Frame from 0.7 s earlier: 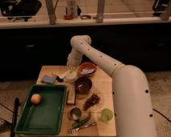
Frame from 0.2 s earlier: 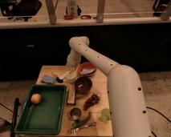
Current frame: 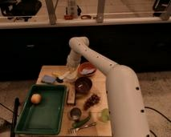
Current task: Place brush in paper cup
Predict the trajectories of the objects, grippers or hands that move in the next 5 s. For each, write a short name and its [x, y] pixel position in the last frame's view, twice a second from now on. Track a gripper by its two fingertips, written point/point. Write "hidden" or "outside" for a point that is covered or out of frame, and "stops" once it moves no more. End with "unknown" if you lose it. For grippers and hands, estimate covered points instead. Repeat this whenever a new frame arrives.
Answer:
white dish brush with black bristles: [65, 75] [65, 76] [69, 79] [76, 86] stops
robot's right gripper: [70, 74]/[69, 73] [74, 77]/[65, 70] [77, 78]/[64, 68] stops

